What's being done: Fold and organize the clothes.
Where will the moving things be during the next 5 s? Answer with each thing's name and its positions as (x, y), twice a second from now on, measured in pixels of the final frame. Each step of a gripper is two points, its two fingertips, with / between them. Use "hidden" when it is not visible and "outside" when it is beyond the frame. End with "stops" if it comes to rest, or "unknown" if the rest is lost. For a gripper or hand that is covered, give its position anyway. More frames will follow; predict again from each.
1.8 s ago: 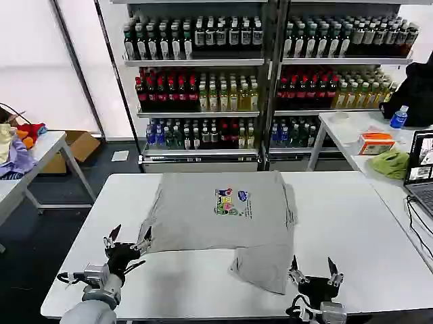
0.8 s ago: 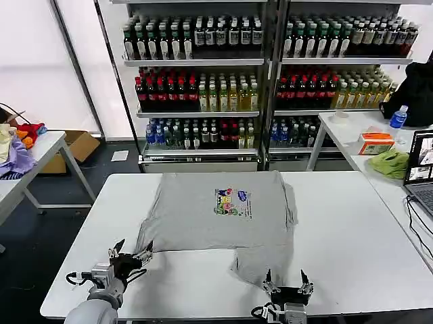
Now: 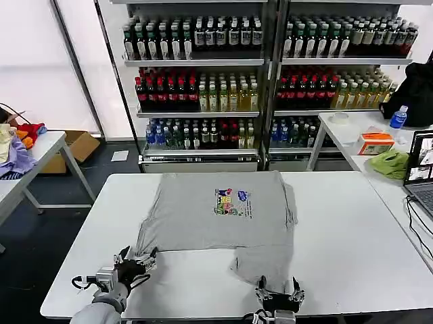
gray printed T-shirt: (225, 220) (225, 219) (224, 214) (224, 209) (224, 203) (224, 198) stops
robot's left gripper: (146, 248)/(148, 248) (151, 250)/(151, 250) (154, 244)/(154, 244) (152, 225)/(152, 225) (157, 202)/(157, 202) (153, 191)/(171, 191) (151, 195)/(170, 195) (144, 198)/(165, 197) (143, 205)/(164, 205) (144, 208)/(165, 208) (148, 207)/(164, 207)
robot's right gripper: (266, 278)/(283, 278) (272, 282)/(272, 282) (274, 270)/(274, 270) (291, 230)/(291, 230) (284, 195)/(284, 195) (271, 184)/(271, 184) (260, 185)/(281, 185) (267, 184)/(289, 188) (288, 205)/(311, 209) (289, 211)/(312, 214) (282, 211)/(304, 213)

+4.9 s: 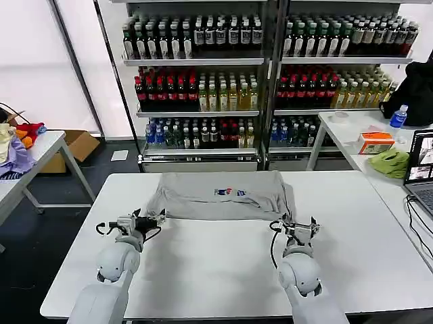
gray printed T-shirt: (223, 196) (224, 198) (226, 199) (228, 203) (233, 223) (235, 240) (234, 245) stops
robot's left gripper: (145, 208)/(166, 208) (156, 210)/(156, 210) (163, 216)/(163, 216) (162, 218)/(162, 218) (150, 249)/(150, 249) (133, 272)/(158, 276) (130, 269)/(157, 271) (127, 262)/(154, 263) (133, 248)/(158, 251) (148, 222)/(170, 226) (153, 207)/(174, 212)
robot's right gripper: (283, 211)/(306, 213) (290, 220)/(290, 220) (291, 224)/(291, 224) (296, 222)/(296, 222) (314, 261)/(314, 261) (304, 279)/(332, 280) (301, 275)/(329, 275) (293, 264)/(319, 263) (284, 233)/(308, 232) (277, 199)/(299, 200) (271, 182)/(292, 183)

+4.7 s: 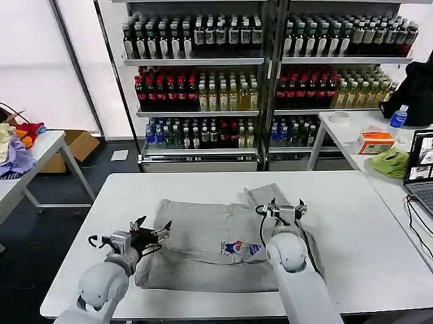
gray printed T-shirt: (233, 246) (233, 246) (233, 246) (233, 246) (233, 247) (233, 248) (232, 248) (232, 248) (231, 252) (232, 258) (232, 262)
robot's left gripper: (151, 215)/(172, 219) (156, 203)/(176, 208) (159, 197)/(178, 201) (167, 201)/(169, 201) (168, 207)/(168, 207) (172, 210)/(172, 210) (167, 197)/(167, 197) (168, 199)/(168, 199) (169, 210)/(169, 210) (166, 224)/(166, 224) (166, 236)/(166, 236)
robot's right gripper: (274, 191)/(296, 192) (271, 177)/(291, 178) (266, 181)/(285, 183) (264, 187)/(276, 188) (272, 195)/(272, 195) (271, 195)/(271, 195) (274, 188)/(274, 188) (288, 185)/(288, 185) (309, 200)/(309, 200) (317, 225)/(317, 225) (316, 239)/(316, 239)

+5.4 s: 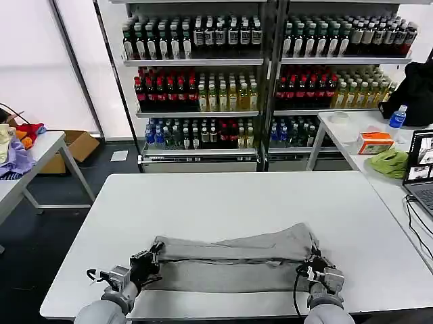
gray printed T-shirt: (233, 264) (233, 264) (233, 264) (232, 264) (232, 263) (207, 261) (139, 249) (146, 250) (158, 251) (167, 251) (175, 251)
robot's left gripper: (163, 244)/(163, 244) (152, 244)/(174, 251) (144, 241)/(168, 247) (148, 252)/(171, 255) (159, 259)/(159, 259) (139, 249)/(139, 249) (61, 217)/(61, 217) (100, 222)/(100, 222) (166, 234)/(166, 234) (196, 239)/(196, 239) (202, 245)/(224, 255)
robot's right gripper: (313, 245)/(313, 245) (301, 246)/(327, 250) (311, 227)/(339, 231) (312, 220)/(341, 224) (315, 216)/(344, 220) (315, 212)/(345, 216) (311, 209)/(341, 213) (316, 211)/(347, 216) (324, 220)/(355, 226) (327, 226)/(358, 233) (322, 229)/(351, 236)

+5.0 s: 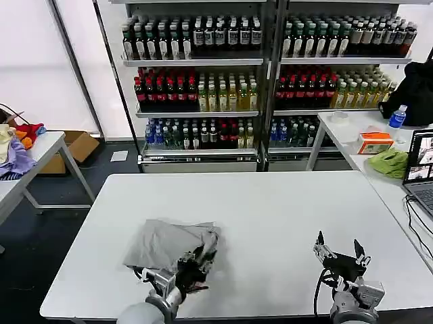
gray printed T-shirt: (175, 251) (176, 251) (176, 252) (176, 252) (177, 252) (177, 253) (142, 246) (98, 237) (105, 235) (146, 238) (180, 240)
robot's left gripper: (202, 245)/(224, 255) (198, 228)/(221, 233) (149, 212)/(172, 213) (142, 224)/(164, 226) (149, 235)/(159, 236) (153, 239)/(153, 239) (128, 229)/(128, 229) (52, 206)/(52, 206) (116, 217)/(116, 217) (189, 221)/(209, 228) (209, 212)/(232, 219)
robot's right gripper: (322, 229)/(351, 236) (316, 227)/(345, 233) (310, 227)/(338, 232) (309, 228)/(337, 234) (308, 227)/(336, 232) (308, 224)/(336, 230) (305, 220)/(333, 225) (299, 216)/(326, 221) (306, 223)/(334, 229) (308, 232)/(336, 237) (296, 232)/(323, 236)

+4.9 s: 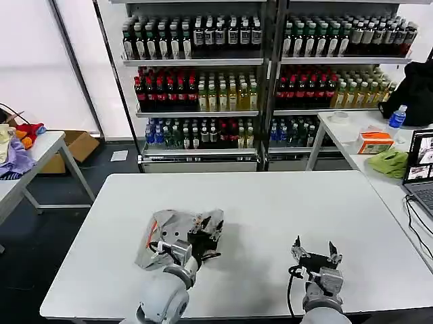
gray printed T-shirt: (179, 240) (183, 241) (185, 242) (183, 242) (209, 235) (240, 227) (254, 224) stops
robot's left gripper: (207, 217)/(230, 224) (181, 204)/(205, 207) (131, 203)/(157, 203) (112, 212)/(138, 211) (110, 217)/(136, 214) (116, 220)/(142, 218) (120, 223)/(146, 220) (119, 226)/(145, 223) (121, 228)/(147, 225) (118, 216)/(145, 212) (111, 207)/(138, 204)
robot's right gripper: (299, 233)/(326, 238) (263, 228)/(287, 231) (223, 226)/(241, 230) (217, 233)/(217, 233) (230, 224)/(230, 224) (263, 209)/(284, 209) (284, 193)/(307, 192) (257, 215)/(280, 213) (255, 225)/(276, 223) (281, 204)/(306, 203) (316, 198)/(344, 197)

